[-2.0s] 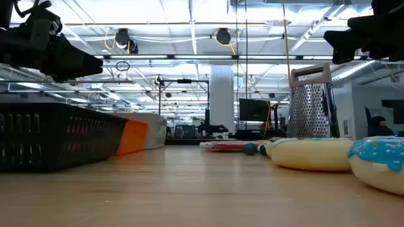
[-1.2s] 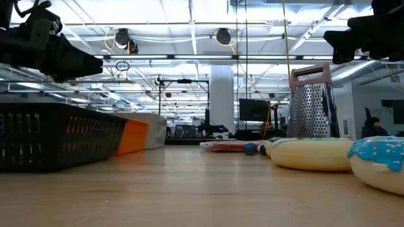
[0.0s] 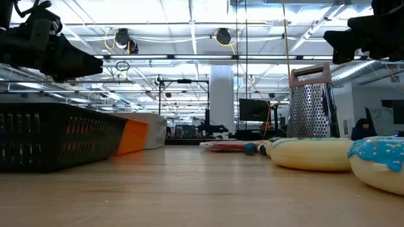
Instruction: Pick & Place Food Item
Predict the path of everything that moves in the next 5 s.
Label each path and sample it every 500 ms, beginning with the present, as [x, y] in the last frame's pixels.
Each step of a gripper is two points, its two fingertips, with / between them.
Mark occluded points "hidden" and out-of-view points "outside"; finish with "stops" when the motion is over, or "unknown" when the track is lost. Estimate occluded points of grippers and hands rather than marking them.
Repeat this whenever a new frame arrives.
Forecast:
red popcorn packet: hidden hidden hidden hidden hidden hidden hidden [335, 143] [298, 112] [265, 97] [233, 87]
robot's left gripper: [102, 69]/[102, 62] [102, 69]/[102, 62] [102, 69]/[102, 62] [102, 69]/[102, 62] [102, 69]/[102, 62] [102, 69]/[102, 62] [102, 69]/[102, 62] [102, 69]/[102, 62] [102, 69]/[102, 62] [103, 64]/[103, 56] [111, 39]/[111, 27]
robot's right gripper: [349, 31]/[328, 40] [349, 31]/[328, 40] [346, 5]/[327, 30] [316, 35]/[311, 52] [329, 98]/[339, 97] [328, 130]/[339, 129] [332, 141]/[341, 143] [330, 138]/[330, 138] [296, 81]/[296, 81] [266, 35]/[266, 35] [238, 41]/[238, 41]

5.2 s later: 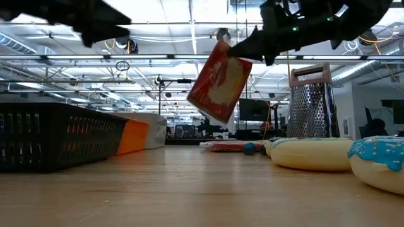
red popcorn packet: [220, 83] [213, 80] [201, 75] [182, 67] [163, 58] [143, 78] [135, 100] [135, 111] [133, 118] hidden hidden
robot's left gripper: [132, 32]/[133, 22] [190, 44]/[195, 39] [206, 53]/[213, 48] [208, 45]/[208, 44] [164, 34]/[164, 34] [135, 63]/[135, 63] [133, 83]/[133, 82] [131, 97]/[133, 96] [127, 90]/[135, 89] [146, 64]/[153, 56] [146, 80]/[152, 71]
robot's right gripper: [231, 49]/[231, 49] [221, 44]/[221, 44] [221, 44]/[221, 44] [221, 45]/[221, 45] [228, 41]/[229, 43] [228, 41]/[229, 43] [228, 42]/[229, 43] [228, 42]/[229, 44] [229, 45]/[230, 47] [235, 59]/[238, 60] [273, 111]/[286, 112]

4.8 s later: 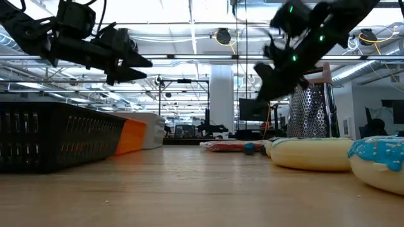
red popcorn packet: [256, 144] [256, 144] [256, 144] [259, 139] [244, 104] [236, 85] [232, 77] [232, 76] [232, 76] [219, 73] [175, 71]
robot's left gripper: [147, 75]/[153, 65] [146, 81]/[152, 71] [146, 81]/[152, 72] [146, 82]/[152, 72] [147, 80]/[153, 66] [169, 56]/[174, 39] [206, 54]/[214, 37] [212, 60]/[221, 46] [216, 51]/[216, 50] [205, 42]/[205, 42] [171, 31]/[171, 31]
robot's right gripper: [263, 99]/[271, 99] [267, 122]/[282, 123] [272, 142]/[284, 142] [268, 132]/[268, 133] [246, 81]/[246, 81] [233, 55]/[233, 55] [233, 54]/[233, 54] [233, 55]/[233, 55] [231, 54]/[231, 54] [235, 53]/[235, 53] [236, 49]/[237, 48]

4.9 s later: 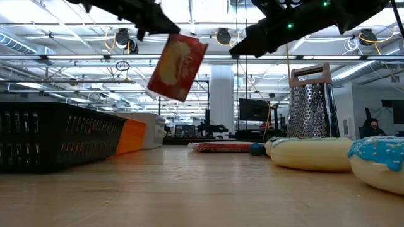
red popcorn packet: [177, 69] [165, 80] [152, 91] [139, 103] [140, 111] [138, 113] [131, 120] hidden hidden hidden hidden
robot's left gripper: [179, 31]/[179, 31] [139, 43]/[139, 43] [132, 62]/[132, 62] [138, 71]/[138, 71] [137, 83]/[137, 82] [134, 84]/[135, 83] [127, 82]/[136, 84] [127, 85]/[138, 85] [131, 103]/[137, 105] [131, 130]/[132, 130] [157, 119]/[158, 119]

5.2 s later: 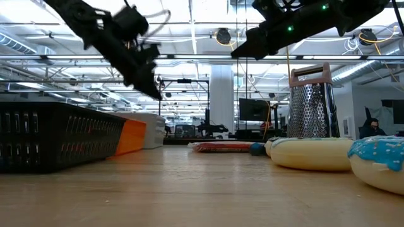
red popcorn packet: [223, 147] [223, 147] [223, 147] [223, 147] [217, 147] [211, 129] [211, 110] [218, 100] [220, 102] [220, 102] [206, 87]
robot's left gripper: [162, 98]/[162, 98] [151, 55]/[151, 54] [147, 49]/[147, 47] [145, 48]/[144, 41] [142, 61]/[142, 53] [142, 61]/[142, 52] [148, 59]/[149, 45] [189, 54]/[188, 38] [218, 71]/[221, 58] [221, 70]/[222, 67] [212, 57]/[213, 56]
robot's right gripper: [236, 52]/[238, 51] [255, 94]/[257, 94] [260, 115]/[270, 121] [252, 137]/[265, 146] [252, 141]/[259, 146] [245, 131]/[245, 131] [230, 65]/[230, 65] [234, 61]/[234, 61] [235, 62]/[235, 62] [235, 62]/[235, 62] [240, 45]/[241, 44]

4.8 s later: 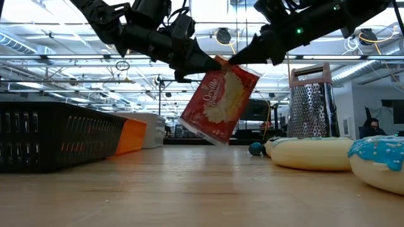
red popcorn packet: [220, 101] [185, 67] [159, 58] [139, 65] [135, 66] [135, 66] [135, 66] [135, 70] [133, 81] [131, 95] [130, 109]
robot's left gripper: [219, 68]/[220, 67] [188, 35]/[188, 34] [137, 8]/[137, 8] [128, 39]/[128, 39] [128, 39]/[128, 39] [128, 39]/[128, 39] [128, 40]/[128, 40] [128, 39]/[128, 39] [128, 58]/[128, 58] [127, 77]/[127, 76] [124, 88]/[125, 88]
robot's right gripper: [234, 58]/[234, 57] [249, 29]/[249, 30] [248, 37]/[248, 37] [247, 41]/[248, 41] [248, 44]/[248, 44] stops

